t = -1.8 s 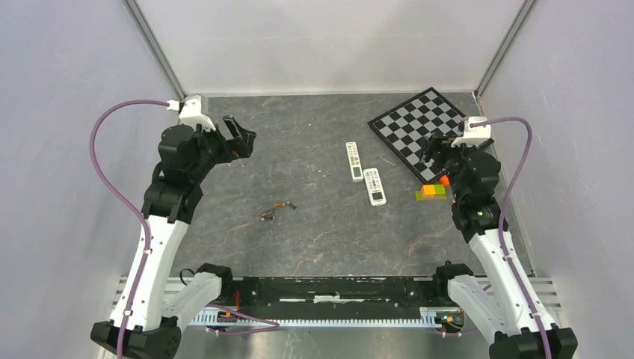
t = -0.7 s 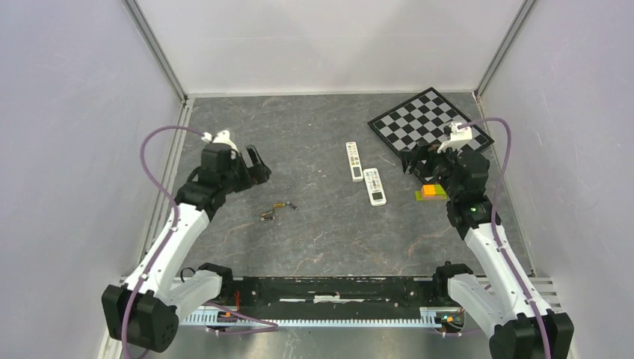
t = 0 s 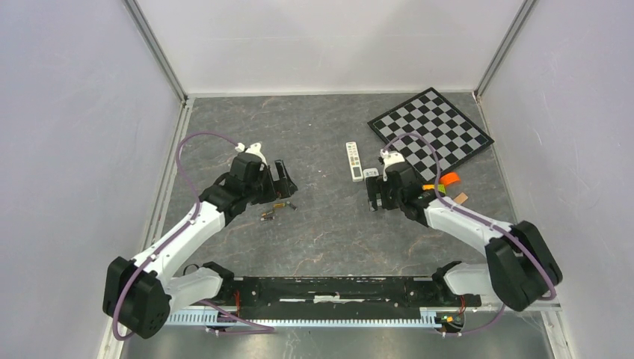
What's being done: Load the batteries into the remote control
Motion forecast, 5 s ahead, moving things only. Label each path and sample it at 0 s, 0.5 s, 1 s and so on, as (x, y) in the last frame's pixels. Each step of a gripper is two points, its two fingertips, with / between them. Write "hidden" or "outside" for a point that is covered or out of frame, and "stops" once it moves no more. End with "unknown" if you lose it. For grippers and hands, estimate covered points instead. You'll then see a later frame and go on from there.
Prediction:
wide white remote control: (374, 186) (374, 186) (373, 186) (372, 185) (356, 176) (343, 164) (339, 161) (341, 160) (332, 169) (334, 179) (331, 181)
robot's left gripper: (271, 193)/(295, 188) (268, 190)/(292, 184) (269, 189)/(293, 183) (280, 186)/(302, 182) (306, 183)/(320, 181) (334, 187)/(341, 187) (348, 186)/(350, 186) (349, 185)/(352, 186) (329, 189)/(338, 194) (321, 198)/(333, 206) (317, 198)/(329, 207)
robot's right gripper: (370, 200)/(394, 195) (366, 193)/(388, 187) (365, 188)/(382, 185) (367, 186)/(380, 185) (347, 170)/(357, 170) (340, 160)/(340, 160) (337, 162)/(336, 162) (338, 161)/(336, 161) (334, 164)/(343, 161) (332, 159)/(345, 157) (328, 168)/(332, 168)

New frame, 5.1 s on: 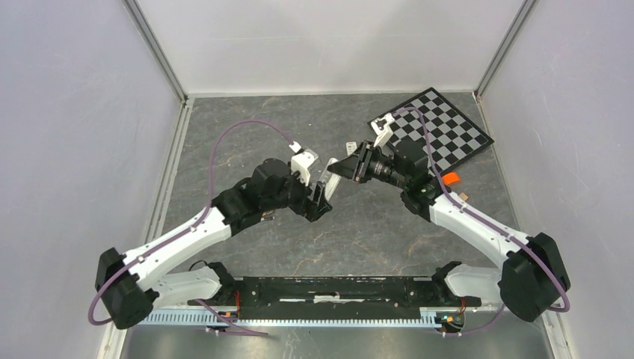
wide white remote control: (330, 181) (340, 166) (346, 161) (349, 163) (350, 166) (342, 196) (332, 228) (337, 230) stops
small white battery cover: hidden (355, 154) (360, 153) (363, 154) (363, 157) (353, 191) (341, 228) (346, 231) stops
robot's left gripper: (313, 192)/(331, 206) (324, 181)/(342, 187) (340, 173)/(343, 175) (342, 172)/(344, 173) (342, 169)/(344, 170) (336, 197)/(340, 197) (327, 228)/(332, 228) stops
robot's right gripper: (329, 167)/(332, 167) (349, 149)/(350, 149) (365, 148)/(363, 146) (366, 149)/(364, 148) (365, 152)/(363, 151) (352, 174)/(365, 175) (359, 209)/(370, 208) (352, 222)/(358, 223) (349, 227)/(354, 227) stops

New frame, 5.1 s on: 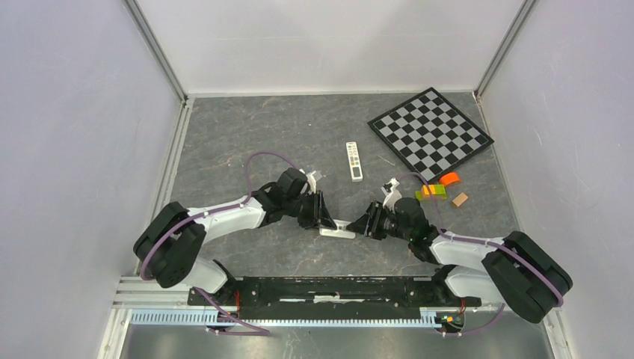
wide white remote control: (338, 229) (338, 231) (335, 227) (328, 215) (316, 206) (313, 205) (335, 194) (336, 202) (337, 210) (331, 207) (332, 186)
small white battery cover: (347, 230) (347, 232) (345, 227) (344, 215) (358, 219) stops
robot's left gripper: (331, 229)/(336, 228) (331, 230)/(336, 229) (329, 228)/(334, 227) (323, 213)/(328, 212) (315, 205)/(320, 205) (308, 205)/(314, 205) (328, 194)/(332, 197) (326, 202)/(329, 207) (327, 209)/(329, 213) (328, 194)/(332, 201) (328, 162)/(341, 174)
robot's right gripper: (346, 228)/(351, 229) (346, 229)/(351, 230) (347, 225)/(352, 225) (348, 212)/(354, 212) (361, 218)/(370, 219) (364, 216)/(377, 214) (339, 202)/(352, 180) (343, 223)/(345, 195) (341, 223)/(340, 209) (336, 217)/(335, 210) (327, 196)/(328, 191)

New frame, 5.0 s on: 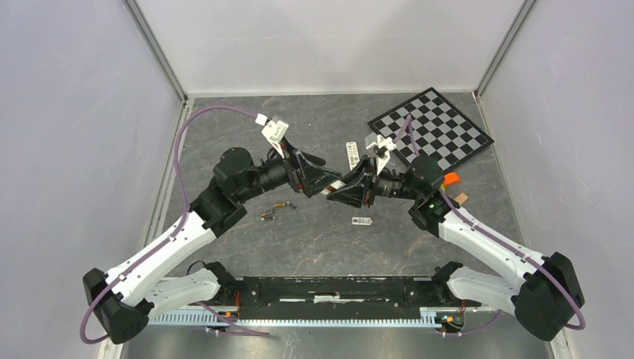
wide white remote control: (332, 184) (327, 172) (330, 171) (331, 172) (328, 174) (311, 172) (273, 167) (256, 172) (255, 173) (258, 174) (281, 179)
robot's left gripper: (326, 161)/(340, 173) (320, 155)/(333, 165) (324, 153)/(335, 163) (323, 151)/(335, 160) (323, 155)/(326, 156) (307, 153)/(311, 154) (265, 152)/(271, 151) (248, 156)/(254, 154) (246, 157)/(252, 155) (247, 157)/(254, 156) (279, 161)/(285, 162)
robot's right gripper: (327, 194)/(327, 189) (330, 186)/(330, 182) (332, 185)/(331, 182) (332, 185)/(331, 182) (328, 192)/(329, 184) (327, 186)/(330, 177) (306, 188)/(319, 184) (285, 202)/(295, 195) (291, 202)/(295, 199) (295, 200)/(295, 200) (331, 188)/(332, 188)

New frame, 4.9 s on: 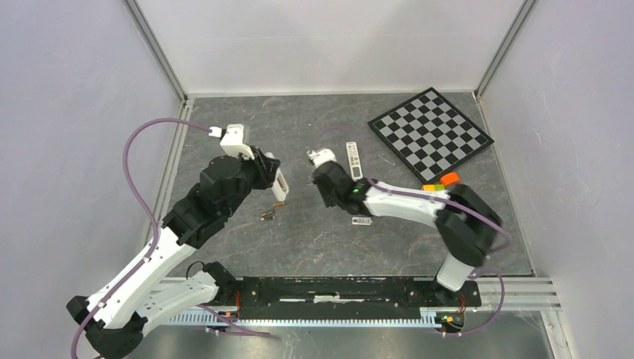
wide white remote control: (276, 178) (318, 191) (326, 190) (331, 189) (330, 189) (328, 188) (328, 187) (326, 186) (327, 183) stops
robot's left gripper: (271, 160)/(277, 160) (320, 173)/(325, 174) (330, 175)/(334, 174) (331, 173)/(334, 171) (329, 172)/(332, 170) (327, 171)/(330, 169) (326, 171)/(329, 169) (326, 172)/(330, 170) (326, 165)/(329, 163) stops
robot's right gripper: (328, 192)/(328, 192) (353, 176)/(353, 176) (339, 183)/(339, 183) (334, 187)/(334, 187) (333, 190)/(334, 189) (333, 193)/(336, 189) (334, 194)/(340, 189) (331, 195)/(343, 187) (336, 190)/(348, 187) (338, 185)/(340, 192) (330, 176)/(328, 186)

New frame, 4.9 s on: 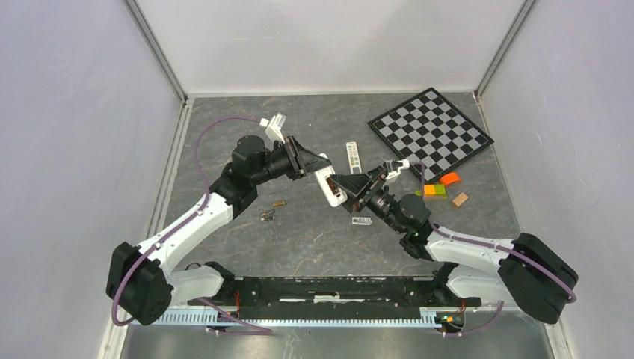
wide white remote control: (330, 181) (330, 181) (330, 182) (304, 175) (249, 178) (243, 179) (241, 179) (241, 179) (258, 181) (292, 184) (303, 189)
black and copper battery: (334, 185) (334, 186) (334, 187) (309, 180) (253, 181) (247, 182) (245, 182) (245, 182) (262, 185) (296, 190) (306, 195)
robot's left gripper: (327, 163)/(330, 162) (329, 165)/(332, 164) (329, 162)/(331, 161) (301, 157)/(305, 156) (239, 161)/(245, 159) (232, 162)/(238, 160) (232, 160)/(238, 158) (229, 160)/(235, 158) (246, 160)/(252, 159) (294, 166)/(298, 167) (306, 174)/(308, 177)
robot's right gripper: (330, 176)/(328, 187) (325, 178)/(323, 186) (325, 178)/(322, 186) (323, 189)/(328, 194) (282, 187)/(295, 181) (280, 203)/(290, 192) (282, 205)/(286, 195) (281, 200)/(281, 199) (310, 205)/(310, 205) (343, 216)/(343, 215) (342, 217)/(345, 213)

